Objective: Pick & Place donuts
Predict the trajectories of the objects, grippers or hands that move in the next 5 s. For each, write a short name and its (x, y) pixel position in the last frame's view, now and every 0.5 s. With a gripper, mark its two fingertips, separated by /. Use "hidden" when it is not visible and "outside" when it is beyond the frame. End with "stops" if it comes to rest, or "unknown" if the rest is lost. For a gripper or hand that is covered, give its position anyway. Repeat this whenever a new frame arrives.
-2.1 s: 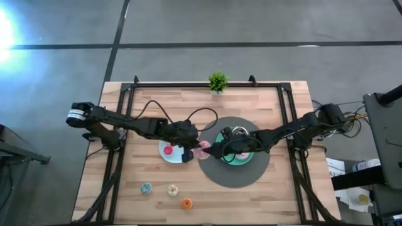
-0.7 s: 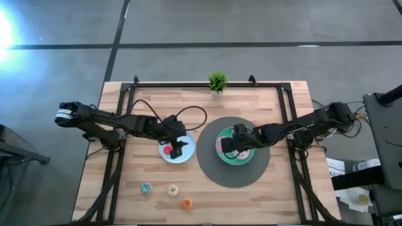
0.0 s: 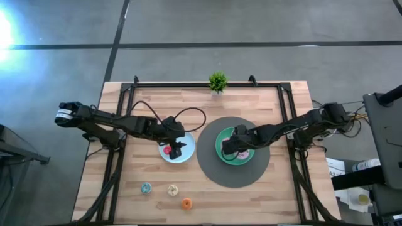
small blue donut: (146, 188) (146, 188) (146, 188) (146, 188) (146, 187) (161, 161) (175, 137) (179, 135) stops
robot's left gripper: (185, 136)/(186, 143) (172, 141)/(172, 149) (143, 176)/(140, 183) (146, 180)/(145, 187) (149, 184)/(148, 188) (160, 167)/(160, 167) (178, 134)/(178, 134) (179, 131)/(180, 135) (171, 147)/(170, 152) (164, 169)/(163, 175) (172, 184)/(171, 189)
robot's right gripper: (229, 147)/(234, 146) (231, 135)/(237, 131) (218, 143)/(223, 137) (211, 147)/(216, 141) (211, 147)/(216, 140) (211, 143)/(216, 136) (213, 141)/(219, 135) (214, 140)/(219, 134) (207, 160)/(208, 151) (203, 178)/(202, 170) (209, 177)/(209, 168)

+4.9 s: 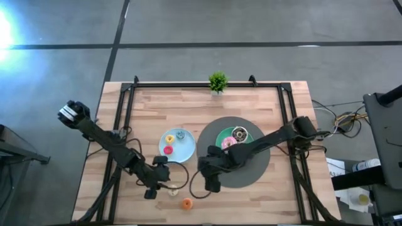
small white donut: (172, 190) (173, 190) hidden hidden (186, 141) stops
small orange donut with red icing: (187, 203) (187, 203) (187, 203) (187, 203) (187, 203) (187, 203) (187, 203) (187, 203) (187, 203) (185, 203) (192, 180)
robot's left gripper: (170, 182)/(168, 187) (174, 185)/(173, 190) (175, 189)/(175, 190) (186, 146)/(186, 146) (188, 139)/(189, 141) (188, 133)/(189, 139) (182, 168)/(180, 175) (185, 204)/(181, 210) (187, 208)/(185, 212) (187, 202)/(187, 202) (192, 180)/(192, 180)
robot's right gripper: (203, 177)/(204, 169) (215, 183)/(216, 175) (217, 185)/(219, 176) (220, 171)/(223, 164) (220, 169)/(223, 163) (221, 169)/(224, 163) (222, 171)/(225, 165) (225, 173)/(227, 167) (225, 174)/(227, 168) (224, 175)/(226, 169) (211, 186)/(210, 179)

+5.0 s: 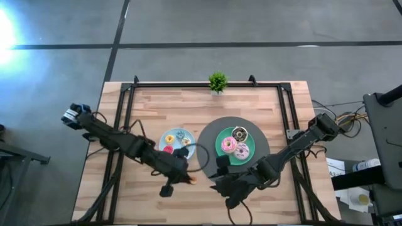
small orange donut with red icing: (192, 180) (197, 175) (202, 169) (203, 166) (197, 156) hidden hidden hidden (181, 150) stops
robot's left gripper: (192, 180)/(192, 180) (197, 175)/(197, 175) (202, 168)/(202, 168) (202, 165)/(202, 165) (186, 139)/(187, 145) (158, 130)/(161, 135) (153, 125)/(156, 130) (151, 124)/(155, 129) (157, 133)/(159, 138) (174, 144)/(176, 148) (182, 152)/(181, 157)
robot's right gripper: (211, 186)/(210, 179) (205, 179)/(204, 166) (203, 175)/(203, 166) (203, 168)/(203, 166) (199, 157)/(199, 156) (184, 155)/(184, 155) (180, 155)/(182, 153) (181, 145)/(184, 142) (203, 151)/(205, 147) (234, 143)/(236, 141) (241, 158)/(239, 156)

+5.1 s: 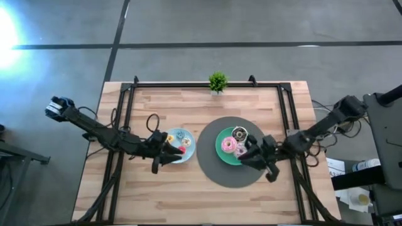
robot's left gripper: (181, 152)/(181, 156) (171, 139)/(170, 143) (161, 133)/(159, 137) (155, 127)/(155, 131) (158, 133)/(157, 136) (158, 132)/(157, 135) (158, 129)/(157, 133) (157, 124)/(157, 127) (157, 124)/(157, 127) (156, 119)/(157, 122) (156, 119)/(157, 122)
robot's right gripper: (241, 162)/(240, 159) (241, 158)/(239, 155) (256, 143)/(255, 141) (252, 146)/(251, 144) (249, 149)/(249, 147) (249, 150)/(249, 148) (252, 146)/(252, 144) (254, 129)/(254, 127) (257, 115)/(258, 114) stops

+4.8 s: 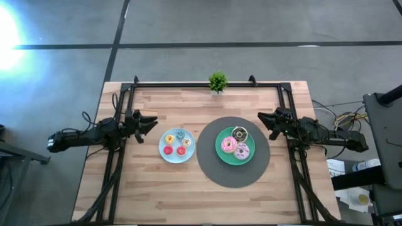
robot's left gripper: (156, 119)/(157, 122) (156, 119)/(157, 122) (156, 119)/(157, 123) (159, 131)/(158, 136) stops
robot's right gripper: (258, 115)/(258, 114) (257, 116)/(258, 114) (257, 116)/(258, 114) (257, 116)/(258, 114) (257, 116)/(258, 114) (257, 116)/(258, 114) (256, 121)/(256, 119) (255, 138)/(254, 135) stops

